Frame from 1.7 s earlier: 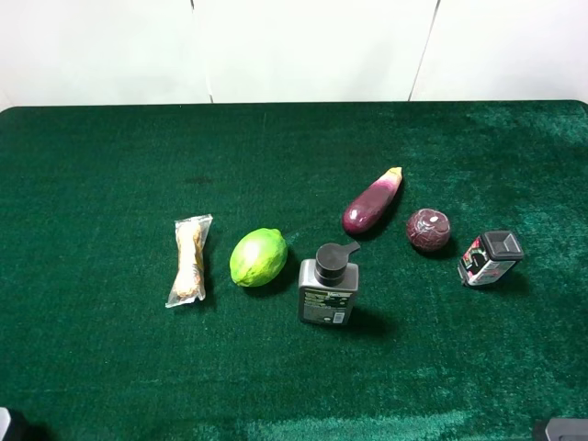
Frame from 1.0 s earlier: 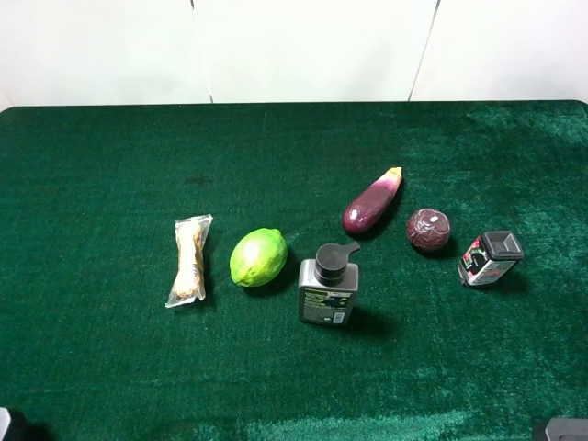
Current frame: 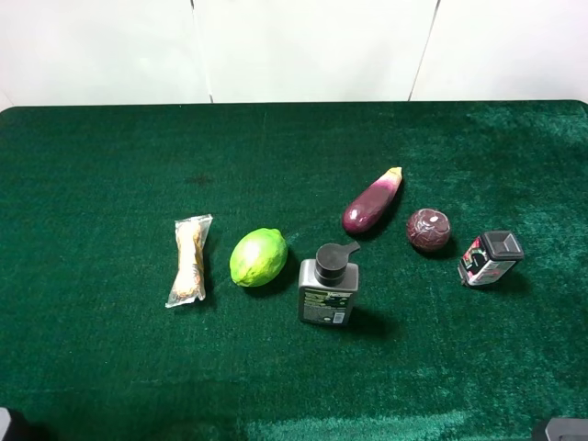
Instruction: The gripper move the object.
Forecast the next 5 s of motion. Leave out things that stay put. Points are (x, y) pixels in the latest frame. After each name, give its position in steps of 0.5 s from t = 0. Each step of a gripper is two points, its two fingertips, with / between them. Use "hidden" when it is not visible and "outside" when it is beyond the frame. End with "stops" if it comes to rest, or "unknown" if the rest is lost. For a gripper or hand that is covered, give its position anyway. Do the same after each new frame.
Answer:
black robot gripper: outside outside (93, 112)/(70, 64) (161, 134)/(144, 84) (242, 172)/(230, 117) (299, 231)/(288, 169) (315, 283)/(308, 216) (324, 316)/(320, 244) (328, 334)/(327, 258) (330, 329)/(329, 265) (334, 309)/(331, 279)

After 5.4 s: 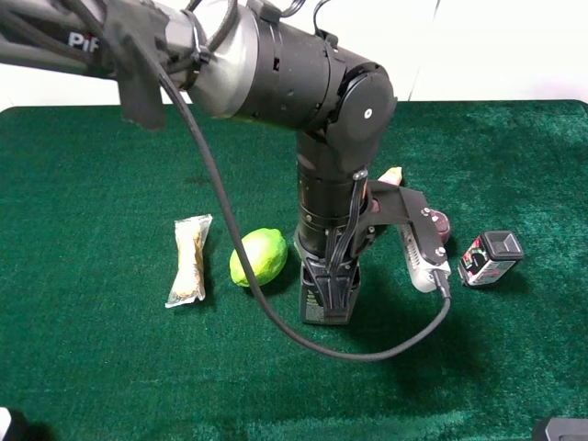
gray pump bottle with black cap: (330, 287) (344, 269) (356, 238) (367, 207) (372, 166) (331, 133) (341, 118) (347, 123) (353, 131) (354, 141) (359, 143)
black robot gripper: (334, 309)/(331, 279) (348, 291)/(346, 262) (360, 262)/(355, 232) (372, 232)/(363, 202) (381, 188)/(362, 164) (341, 149)/(320, 131) (351, 134)/(329, 117) (359, 137)/(335, 121) (364, 145)/(340, 130) (365, 155)/(341, 140) (374, 157)/(342, 139)

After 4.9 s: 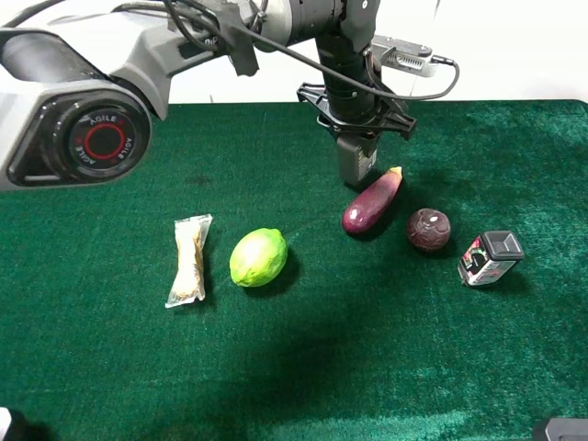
black robot gripper: (369, 156)/(345, 141) (387, 157)/(329, 133) (387, 153)/(326, 129) (403, 108)/(334, 86) (393, 82)/(317, 58) (317, 91)/(233, 55) (185, 134)/(110, 85) (70, 173)/(14, 115) outside outside outside

